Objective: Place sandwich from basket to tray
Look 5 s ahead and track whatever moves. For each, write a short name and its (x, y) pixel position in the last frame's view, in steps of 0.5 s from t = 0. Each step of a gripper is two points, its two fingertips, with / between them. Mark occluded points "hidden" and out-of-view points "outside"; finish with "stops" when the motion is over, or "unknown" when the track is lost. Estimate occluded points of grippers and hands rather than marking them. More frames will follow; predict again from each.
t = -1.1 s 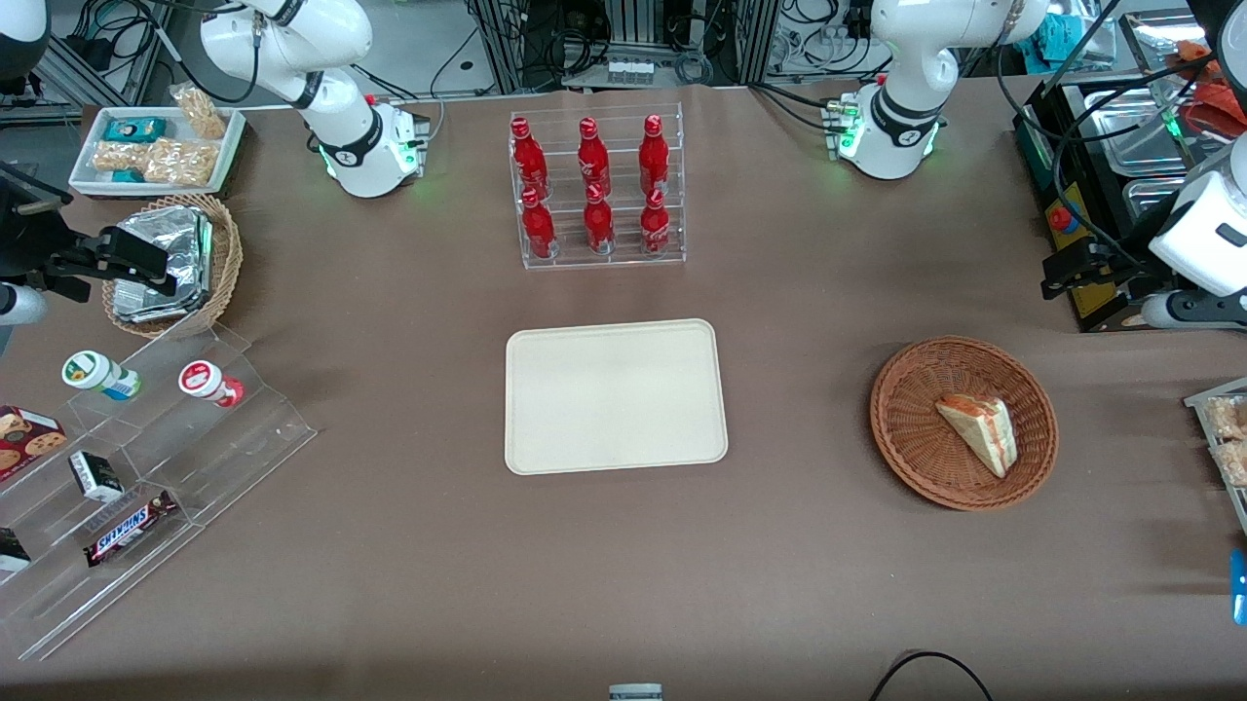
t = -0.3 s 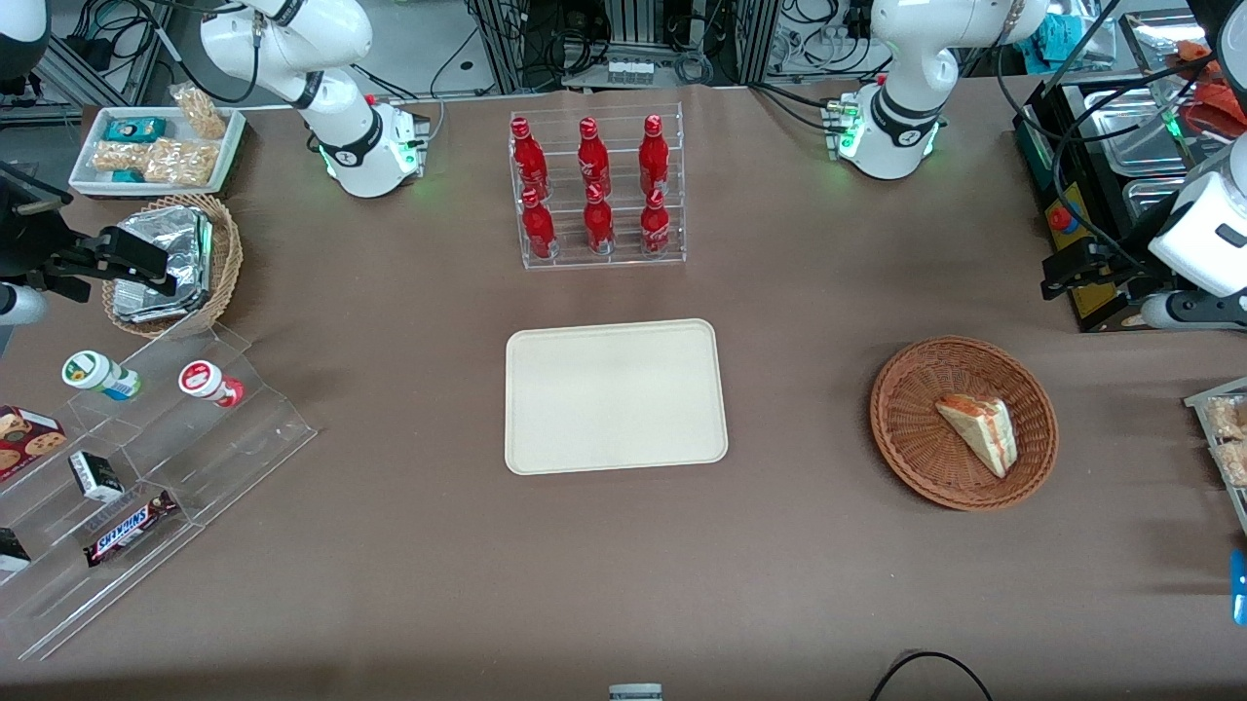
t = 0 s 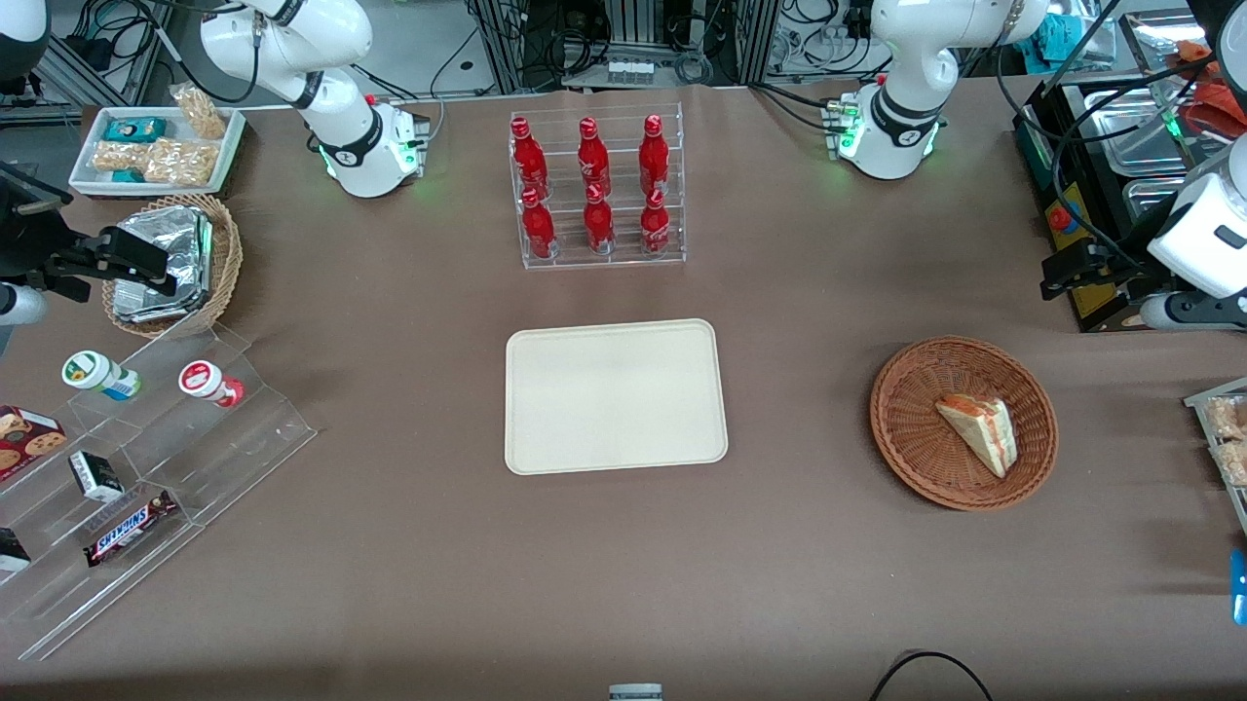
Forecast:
triangular sandwich: (980, 430) (980, 430) (980, 430) (980, 430) (980, 430) (982, 431) (986, 432) (958, 424) (845, 420) (726, 415) (627, 405)
gripper: (1047, 293)/(1127, 292) (1047, 294)/(1126, 293) (1021, 325)/(1093, 323) (981, 379)/(1042, 376) (978, 413)/(1030, 394) (974, 429)/(1013, 397) (975, 427)/(990, 414) (972, 406)/(980, 401) (846, 391)/(856, 390) (708, 389)/(716, 388) (622, 383)/(630, 382)

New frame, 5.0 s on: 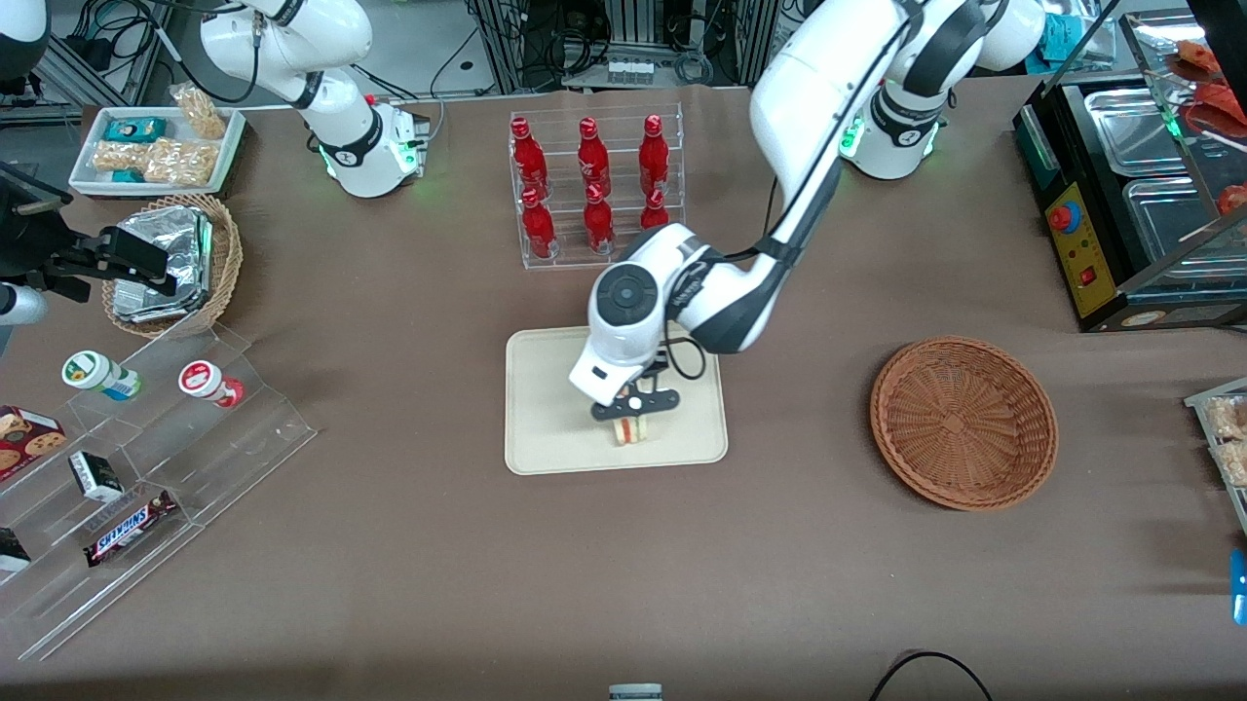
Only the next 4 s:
gripper: (622, 384)/(630, 382) (603, 381)/(612, 380) (583, 384)/(623, 378) (603, 354)/(660, 344) (711, 365)/(770, 350) (817, 356)/(881, 347) (914, 323)/(984, 322) (966, 301)/(1040, 305) (1035, 300)/(1115, 299)

